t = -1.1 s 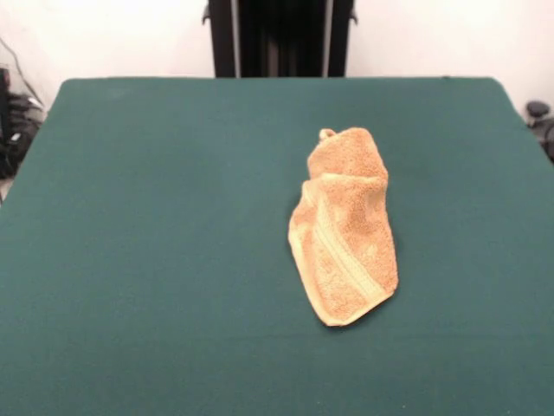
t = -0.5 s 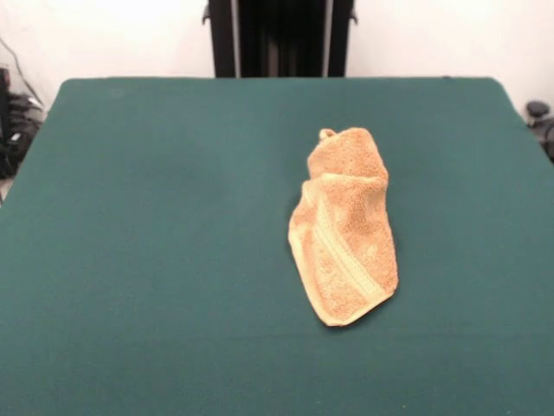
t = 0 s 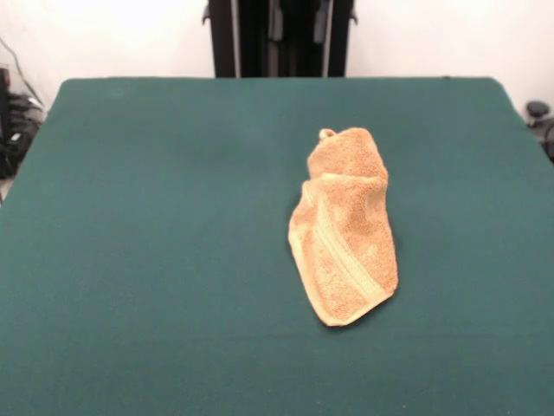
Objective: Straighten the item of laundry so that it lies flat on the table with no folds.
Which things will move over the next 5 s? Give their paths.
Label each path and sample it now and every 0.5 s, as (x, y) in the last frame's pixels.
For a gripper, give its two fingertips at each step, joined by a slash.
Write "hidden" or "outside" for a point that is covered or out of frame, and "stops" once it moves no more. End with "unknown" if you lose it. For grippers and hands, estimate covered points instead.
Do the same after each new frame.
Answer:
gripper: (317, 39)/(284, 37) (326, 103)/(297, 102) (352, 149)/(323, 145) (388, 128)/(357, 116) (432, 23)/(390, 3) (328, 87)/(290, 69) (306, 146)/(274, 138) (339, 141)/(308, 127) (365, 80)/(332, 60) (359, 75)/(322, 61) (349, 136)/(315, 131)

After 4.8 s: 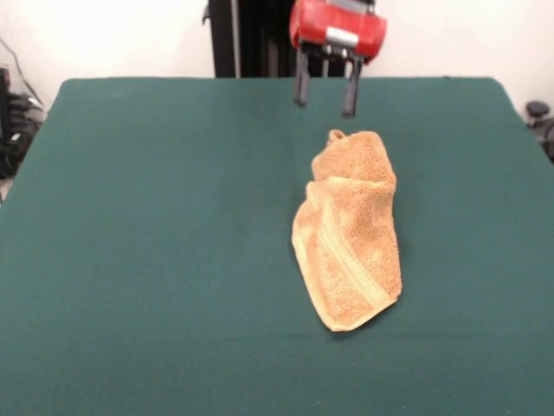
orange towel: (350, 231) (350, 231) (350, 230) (354, 228) (353, 226) (344, 220) (318, 216) (293, 195) (256, 175) (248, 165) (261, 157)
gripper: (346, 118)/(311, 110) (365, 157)/(335, 156) (385, 160)/(355, 161) (404, 144)/(389, 143) (384, 127)/(384, 127) (370, 116)/(370, 116) (318, 113)/(318, 113) (270, 91)/(270, 91) (246, 56)/(246, 56) (255, 43)/(255, 43) (314, 35)/(314, 35)

